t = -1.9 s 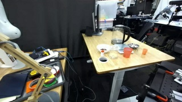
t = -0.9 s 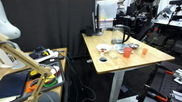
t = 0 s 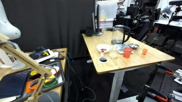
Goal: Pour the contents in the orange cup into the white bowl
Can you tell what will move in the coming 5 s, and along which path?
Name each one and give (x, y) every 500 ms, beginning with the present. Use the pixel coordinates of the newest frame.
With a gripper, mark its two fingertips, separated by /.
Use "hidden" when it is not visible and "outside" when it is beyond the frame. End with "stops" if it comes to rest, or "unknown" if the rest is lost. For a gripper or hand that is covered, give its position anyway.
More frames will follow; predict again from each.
gripper: (149, 28)/(136, 27) (148, 32)/(135, 31) (146, 42)/(133, 40) (148, 45)/(135, 43) (148, 45)/(135, 43) (147, 45)/(136, 42) (150, 48)/(140, 46) (150, 49)/(140, 46) (150, 49)/(141, 47) (152, 51)/(142, 48) (151, 51)/(142, 49)

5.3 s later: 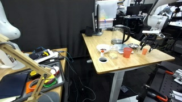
small orange cup: (145, 52) (144, 51) (142, 49) (142, 47) (140, 44) (136, 41) (130, 39) (128, 39) (125, 37) (120, 36) (115, 35)
gripper: (150, 52)/(142, 50) (147, 51)/(142, 50) (145, 49)/(141, 48) (145, 47)/(141, 46) (144, 45)/(139, 45) (139, 42)/(134, 42) (132, 40)/(128, 39) (130, 40)/(125, 39) (130, 40)/(125, 39) (125, 37)/(121, 37) (116, 37)/(112, 37)

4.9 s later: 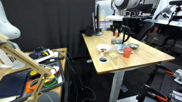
small orange cup: (117, 35) (109, 37) (108, 38) (107, 39) (106, 40) (105, 39) (104, 40) (104, 41) hidden hidden hidden
gripper: (118, 36)/(114, 36) (110, 39)/(107, 38) (110, 40)/(107, 41) (109, 40)/(106, 41) (109, 41)/(106, 42) (108, 39)/(104, 40) (107, 39)/(104, 40) (107, 40)/(104, 40) (107, 41)/(104, 41) (108, 40)/(104, 40) (108, 39)/(105, 39)

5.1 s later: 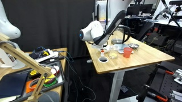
small orange cup: hidden hidden hidden hidden hidden hidden (105, 37) (109, 47) (114, 55) (117, 57) (117, 60)
gripper: (108, 39)/(105, 39) (108, 39)/(105, 39) (107, 38)/(104, 38) (107, 41)/(104, 41) (106, 39)/(103, 39) (104, 37)/(101, 37) (106, 36)/(102, 36) (111, 49)/(107, 49) (116, 59)/(111, 60) (121, 56)/(117, 57) (119, 60)/(115, 62)

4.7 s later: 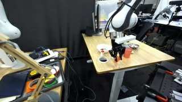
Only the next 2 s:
gripper: (120, 59)/(116, 61) (120, 59)/(116, 61) (123, 57)/(115, 61) (119, 49)/(111, 53) (120, 38)/(111, 39)

